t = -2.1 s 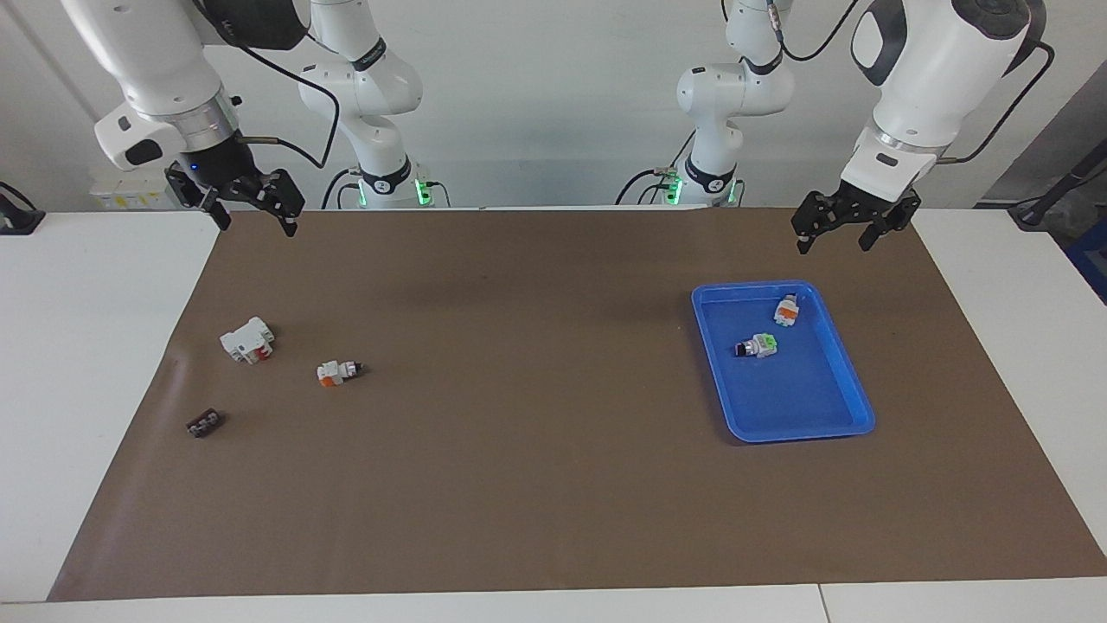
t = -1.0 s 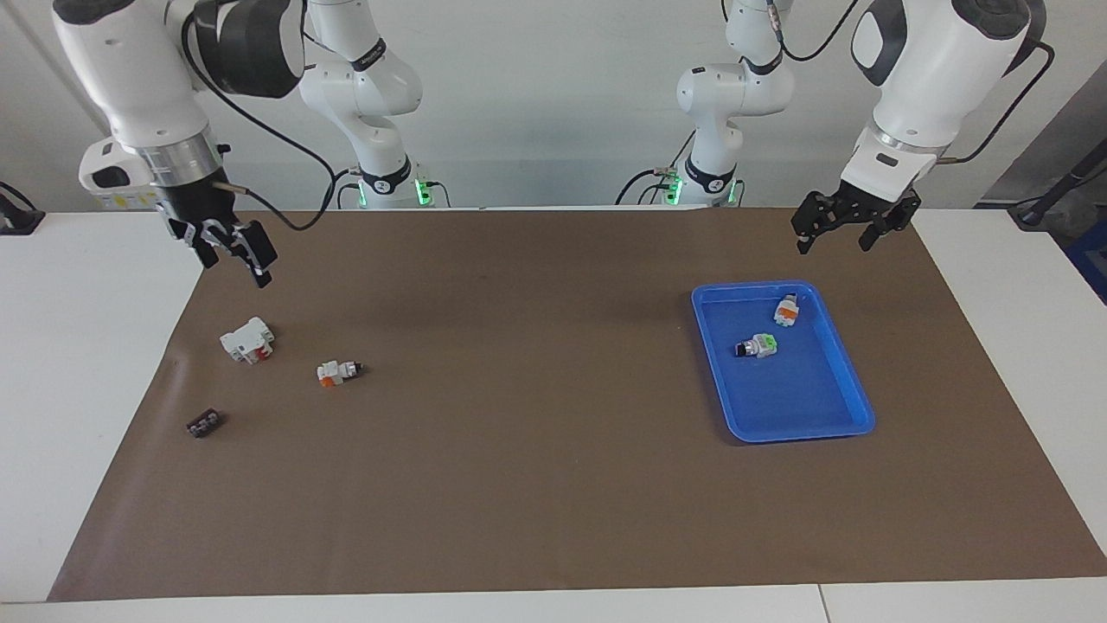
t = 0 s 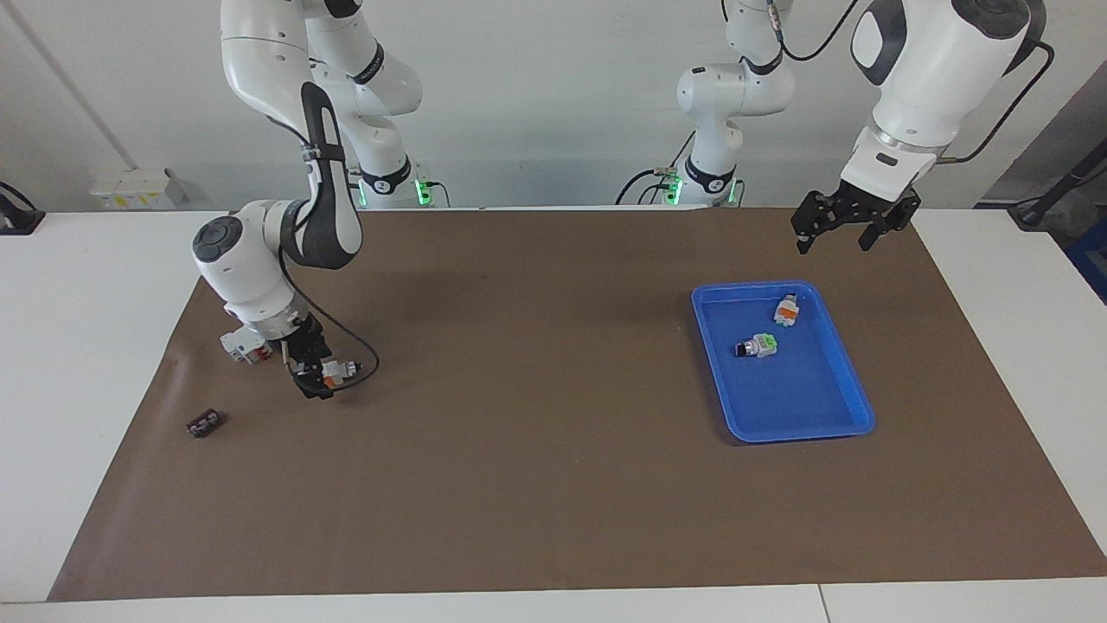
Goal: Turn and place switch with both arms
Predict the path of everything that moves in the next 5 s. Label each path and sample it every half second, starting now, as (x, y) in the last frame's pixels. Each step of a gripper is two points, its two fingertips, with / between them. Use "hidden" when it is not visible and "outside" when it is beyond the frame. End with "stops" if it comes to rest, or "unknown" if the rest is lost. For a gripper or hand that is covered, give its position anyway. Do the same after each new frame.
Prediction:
white and orange switch with black knob: (337, 372) (339, 372) (342, 365) (435, 337) (539, 293) (595, 275) (604, 273) stops
robot's left gripper: (804, 250)/(861, 247) (801, 248)/(859, 245) (811, 256)/(870, 253) (813, 257)/(872, 254) (796, 272)/(849, 274) (745, 256)/(782, 269) (682, 240)/(703, 254) (614, 239)/(635, 257) (614, 242)/(634, 262) (610, 249)/(627, 268) (610, 255)/(624, 271)
robot's right gripper: (327, 358)/(329, 396) (335, 352)/(337, 389) (343, 366)/(345, 380) (435, 339)/(435, 354) (541, 294)/(541, 311) (604, 274)/(606, 288) stops

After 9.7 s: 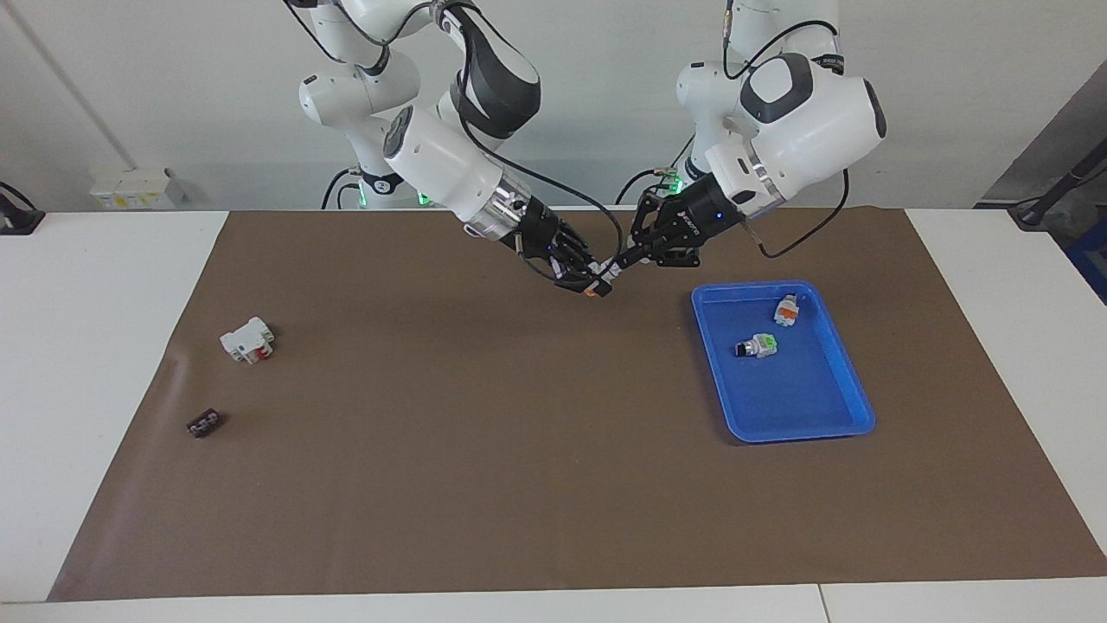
white and orange switch with black knob: (605, 277) (600, 280) (597, 282) (597, 281) (601, 279) (602, 279) (610, 285) (648, 294) (688, 303) (769, 310) (785, 311)
robot's left gripper: (618, 259)/(623, 264) (610, 259)/(614, 262) (606, 260)/(609, 261) (607, 259)/(609, 259) (611, 259)/(613, 257) (613, 260)/(615, 258) (620, 263)/(622, 261) (638, 272)/(640, 270) (693, 285)/(696, 282) (779, 291)/(783, 290) (794, 296)/(799, 296)
robot's right gripper: (605, 278)/(608, 292) (602, 280)/(604, 293) (600, 281)/(602, 294) (601, 280)/(604, 293) (604, 278)/(607, 291) (606, 278)/(609, 292) (604, 272)/(609, 295) (544, 286)/(559, 311) (372, 343)/(414, 354) (262, 288)/(319, 299) (214, 236)/(272, 247)

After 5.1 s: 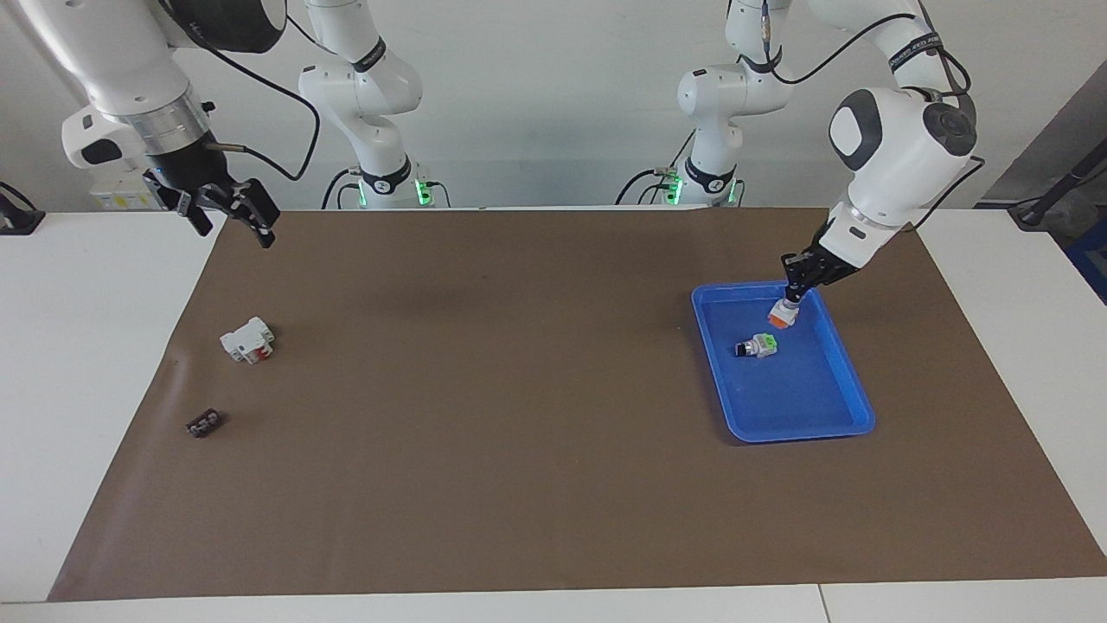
white and orange switch with black knob: (784, 311) (754, 315) stops
robot's left gripper: (789, 296)/(795, 296) (771, 293)/(794, 296) (774, 271)/(828, 282) (784, 241)/(847, 251) (798, 258)/(861, 267) (804, 262)/(865, 270) (813, 246)/(877, 254) (824, 251)/(887, 257) (838, 251)/(903, 256) (841, 245)/(904, 247) (838, 242)/(901, 244)
robot's right gripper: (209, 232)/(268, 243) (214, 232)/(275, 241) (227, 230)/(289, 236) stops

